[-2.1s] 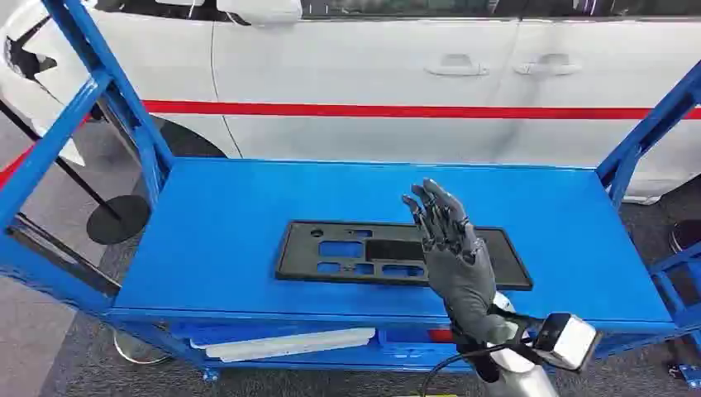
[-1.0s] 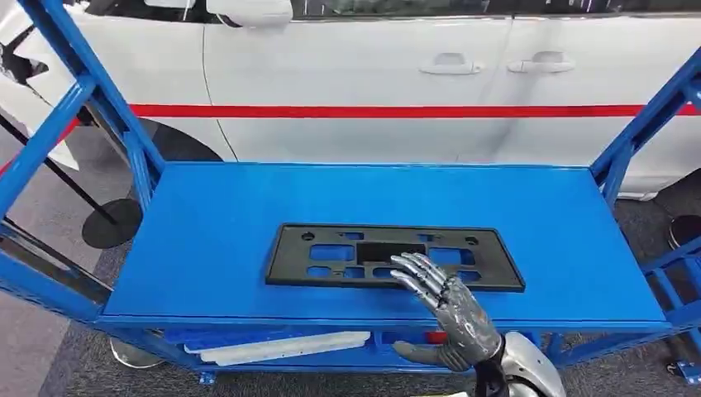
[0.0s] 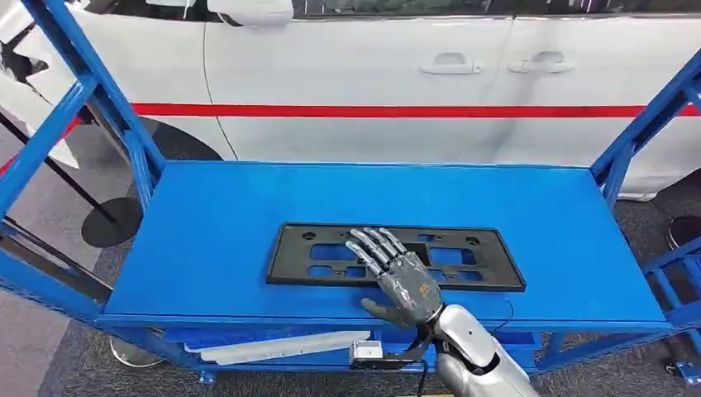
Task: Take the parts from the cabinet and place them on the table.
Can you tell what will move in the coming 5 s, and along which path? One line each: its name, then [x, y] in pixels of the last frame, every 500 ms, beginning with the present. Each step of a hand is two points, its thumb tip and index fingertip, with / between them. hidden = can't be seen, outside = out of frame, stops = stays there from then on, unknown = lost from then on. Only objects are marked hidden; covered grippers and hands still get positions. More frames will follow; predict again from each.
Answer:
black license plate holder: [393, 257] [392, 257] [414, 247] [430, 232] [430, 232] [389, 194] [440, 253] [421, 231] [415, 223] [418, 239] [423, 262]
five-fingered robot hand: [363, 303]/[346, 243] [362, 295]/[338, 244] [384, 275]/[361, 243] [412, 256]/[401, 238] [414, 253]/[402, 236] [400, 229]/[407, 209] [434, 274]/[409, 239] [420, 264]/[379, 251] [414, 270]/[383, 242] [421, 281]/[392, 252] [432, 294]/[402, 268]

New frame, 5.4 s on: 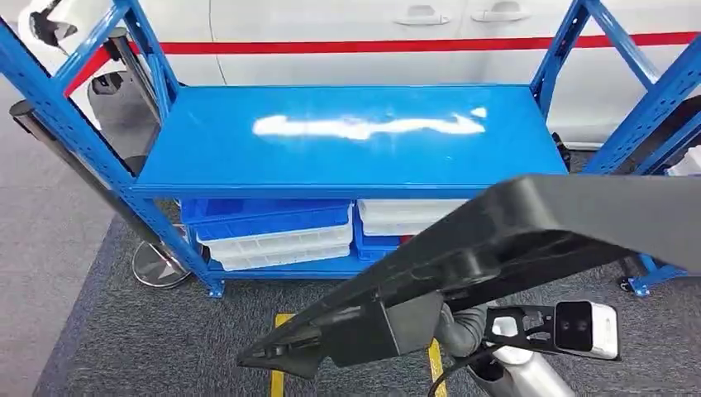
black license plate holder: [427, 280] [429, 279] [429, 270] [430, 278] [446, 310] [456, 322] [460, 327] [451, 320] [436, 301] [435, 341] [468, 357]
five-fingered robot hand: [440, 305]/[411, 280] [445, 303]/[414, 279] [444, 297]/[414, 272] [441, 304]/[409, 276] [439, 320]/[392, 285] [440, 329]/[394, 292] [455, 334]/[410, 296] [449, 329]/[403, 292] [436, 320]/[392, 285] [426, 348]/[382, 310] [445, 358]/[402, 322]

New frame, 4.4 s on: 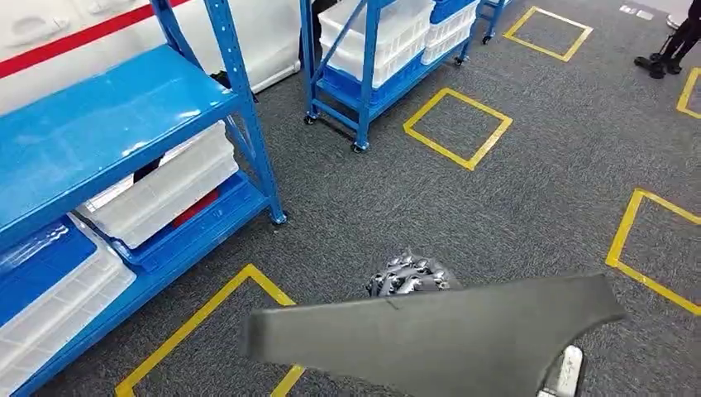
black license plate holder: [427, 338] [466, 356] [476, 361] [479, 371] [481, 381] [467, 351] [442, 294] [420, 246] [411, 234] [399, 201] [402, 189]
five-fingered robot hand: [422, 345]/[378, 307] [444, 356]/[400, 321] [451, 362]/[409, 325] [455, 373]/[411, 338] [459, 385]/[414, 352] [455, 362]/[413, 331] [447, 316]/[410, 287] [438, 279]/[405, 252] [425, 278]/[394, 252] [416, 254]/[376, 228] [423, 240]/[389, 213]

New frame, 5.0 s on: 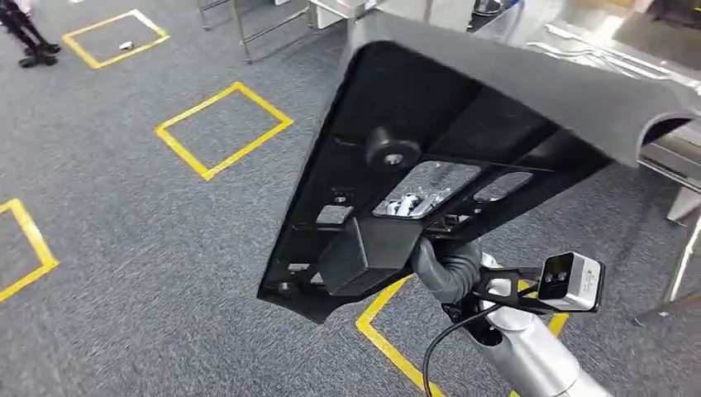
black license plate holder: [402, 189] [407, 192] [402, 200] [399, 207] [399, 210] [399, 214] [402, 225] [404, 232] [407, 234] [408, 228] [403, 203]
five-fingered robot hand: [423, 240]/[389, 213] [425, 239]/[392, 212] [419, 242]/[385, 216] [415, 246]/[382, 221] [414, 251]/[382, 226] [414, 256]/[383, 230] [417, 266]/[384, 241] [418, 272]/[385, 246] [419, 270]/[388, 246] [421, 267]/[387, 243] [418, 250]/[383, 225]

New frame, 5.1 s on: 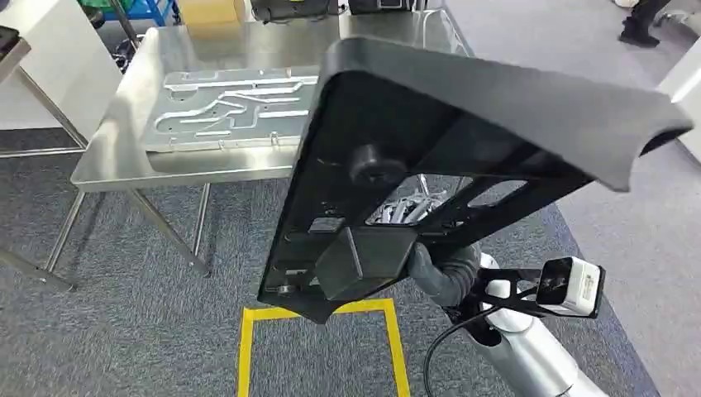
black license plate holder: [402, 197] [399, 195] [397, 195] [417, 181] [455, 143] [375, 66] [379, 179] [380, 191] [377, 193] [383, 197] [373, 185]
five-fingered robot hand: [417, 246]/[382, 220] [413, 246]/[379, 219] [411, 245]/[377, 220] [428, 235]/[396, 209] [447, 208]/[394, 165] [386, 90]/[361, 60] [353, 178]/[330, 144] [344, 180]/[319, 131] [426, 168]/[417, 89] [567, 257]/[642, 156] [551, 319]/[600, 255]

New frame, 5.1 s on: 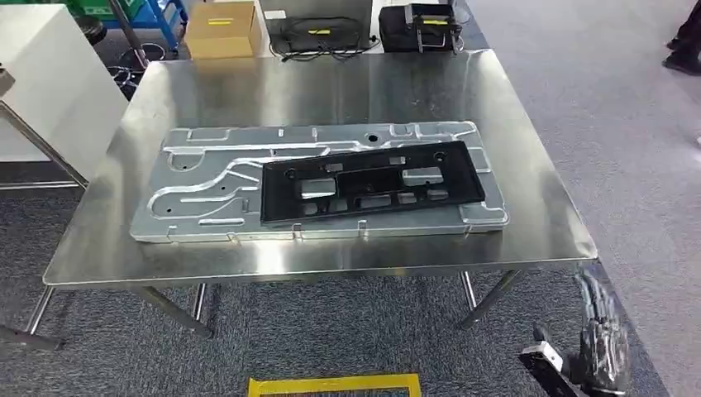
black license plate holder: [370, 182] [358, 159] [349, 135] [347, 109] [344, 83] [346, 66] [348, 48] [356, 34] [364, 21] [365, 11] [361, 3]
robot's right hand: [577, 290] outside outside outside outside outside outside outside outside stops

